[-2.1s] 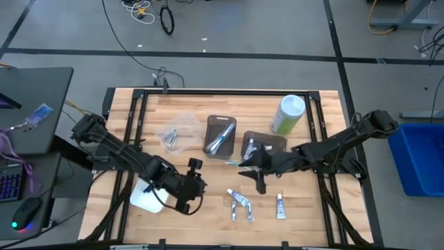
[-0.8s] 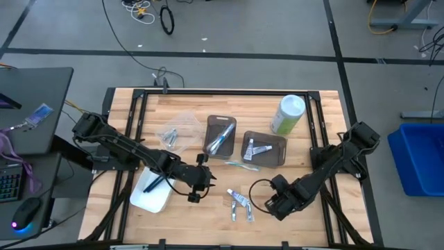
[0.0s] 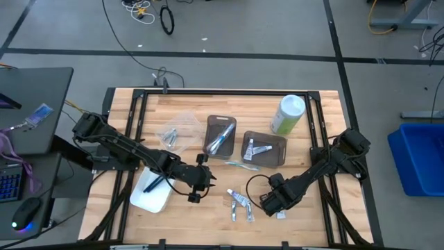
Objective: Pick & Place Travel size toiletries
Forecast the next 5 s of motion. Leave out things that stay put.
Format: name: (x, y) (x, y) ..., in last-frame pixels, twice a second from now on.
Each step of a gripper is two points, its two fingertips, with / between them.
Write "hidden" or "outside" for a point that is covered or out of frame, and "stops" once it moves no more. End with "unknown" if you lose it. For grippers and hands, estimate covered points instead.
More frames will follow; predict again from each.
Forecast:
small toothpaste tube: (280, 207) (281, 208) hidden hidden hidden hidden (256, 147) stops
robot's left gripper: (216, 179)/(215, 185) (216, 179)/(215, 185) (217, 179)/(216, 185) (217, 179)/(216, 185) (219, 180)/(218, 185) (219, 180)/(219, 185) (219, 177)/(219, 183) (219, 177)/(219, 183) (219, 178)/(219, 183) (221, 194)/(218, 200) (236, 199)/(233, 206)
robot's right gripper: (276, 198)/(283, 196) (276, 197)/(279, 196) (254, 173)/(256, 171) (258, 145)/(260, 141) (259, 148)/(265, 141) (252, 159)/(257, 153) (255, 186)/(261, 182) (251, 188)/(256, 182) (248, 197)/(252, 191) (242, 190)/(245, 182) (254, 172)/(256, 163)

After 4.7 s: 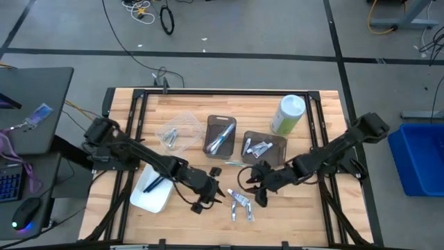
silver nail clipper: (234, 210) (234, 210) hidden hidden hidden hidden hidden hidden hidden (183, 139) (183, 139)
robot's left gripper: (225, 197)/(222, 203) (235, 207)/(230, 215) (237, 208)/(229, 213) (230, 207)/(228, 209) (211, 186)/(210, 189) (187, 138)/(188, 141) (173, 130)/(176, 134) (184, 135)/(187, 138) (210, 157)/(210, 161) (226, 181)/(225, 186) (234, 188)/(233, 193)
robot's right gripper: (245, 190)/(246, 182) (255, 172)/(257, 164) (254, 172)/(257, 164) (254, 173)/(257, 164) (254, 173)/(257, 164) (254, 175)/(257, 167) (254, 176)/(257, 168) (254, 176)/(257, 168) (253, 176)/(255, 168) (250, 176)/(252, 168) (250, 174)/(252, 166)

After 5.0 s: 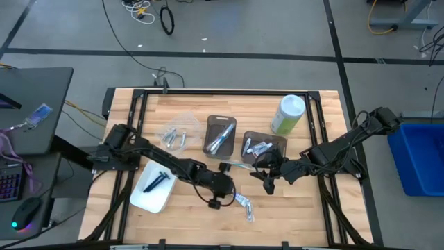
wrapped teal toothbrush: (242, 165) (242, 165) (242, 165) (242, 165) (242, 165) (242, 165) (242, 165) (242, 165) (241, 166) (240, 167) (231, 171)
dark gray plastic tray: (220, 137) (220, 137) (221, 125) stops
robot's left gripper: (234, 188)/(233, 193) (234, 166)/(233, 172) (233, 151)/(233, 158) (232, 158)/(231, 165) (234, 156)/(235, 163) (230, 159)/(231, 168) (227, 163)/(231, 171) (230, 162)/(233, 171) (238, 161)/(241, 170) (235, 165)/(237, 172) (231, 174)/(231, 175)

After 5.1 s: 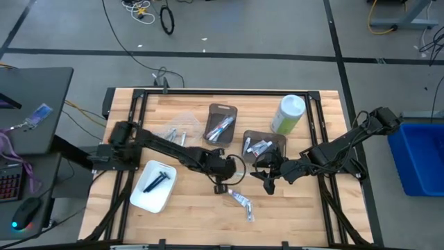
wrapped teal toothbrush: (228, 172) hidden hidden hidden (220, 125) stops
robot's left gripper: (228, 173)/(229, 175) (208, 136)/(209, 138) (213, 126)/(215, 128) (211, 130)/(215, 133) (218, 138)/(221, 142) (201, 129)/(203, 134) (195, 123)/(198, 128) (206, 117)/(208, 121) (212, 135)/(213, 139) (211, 137)/(213, 141) (210, 133)/(212, 137)
robot's right gripper: (250, 174)/(252, 166) (251, 174)/(253, 166) (251, 174)/(253, 166) (251, 174)/(253, 166) (251, 176)/(253, 168) (243, 179)/(245, 171) (224, 190)/(224, 179) (233, 196)/(235, 186) (231, 199)/(234, 188) (232, 196)/(233, 191) (235, 181)/(236, 178)

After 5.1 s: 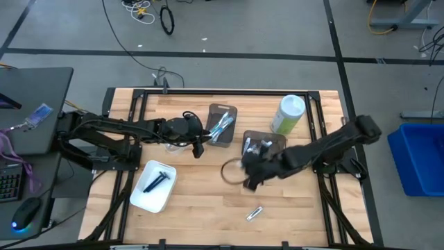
silver nail clipper: (255, 213) (255, 213) (255, 213) (255, 213) (255, 213) (254, 212) (244, 199) (235, 180) (237, 164) (235, 164) (231, 165)
robot's left gripper: (210, 133)/(212, 137) (211, 133)/(212, 137) (210, 131)/(212, 135) (210, 133)/(212, 137) (210, 132)/(212, 136) (212, 133)/(214, 137) (214, 158)/(214, 163) (215, 163)/(215, 168) (226, 165)/(226, 170) (230, 161)/(230, 170) (230, 163)/(230, 173)
robot's right gripper: (240, 168)/(242, 164) (259, 147)/(262, 141) (252, 154)/(256, 144) (250, 198)/(246, 188) (256, 215)/(250, 207) (258, 214)/(254, 208) (249, 208)/(247, 205) (228, 169)/(228, 166) (239, 166)/(239, 163) (237, 169)/(237, 166) (231, 171)/(231, 168)

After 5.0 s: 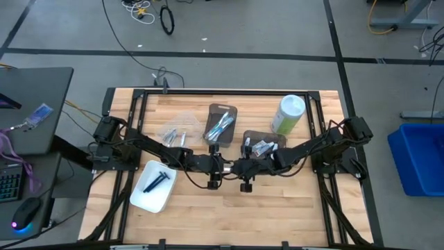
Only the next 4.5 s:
silver nail clipper: (231, 165) (227, 165) (223, 165) (212, 161) (195, 143) (181, 129) (180, 134) (186, 137) stops
robot's left gripper: (230, 163)/(230, 173) (230, 166)/(230, 169) (223, 167)/(224, 169) (213, 160)/(214, 162) (198, 140)/(199, 143) (182, 129)/(183, 131) (178, 133)/(180, 136) (185, 130)/(187, 135) (188, 118)/(190, 121) (170, 120)/(170, 120)
robot's right gripper: (231, 171)/(231, 168) (231, 170)/(231, 166) (233, 172)/(233, 164) (233, 172)/(234, 163) (234, 172)/(235, 163) (234, 172)/(235, 163) (232, 172)/(233, 164) (232, 172)/(233, 164) (244, 164)/(244, 155) (270, 154)/(270, 151)

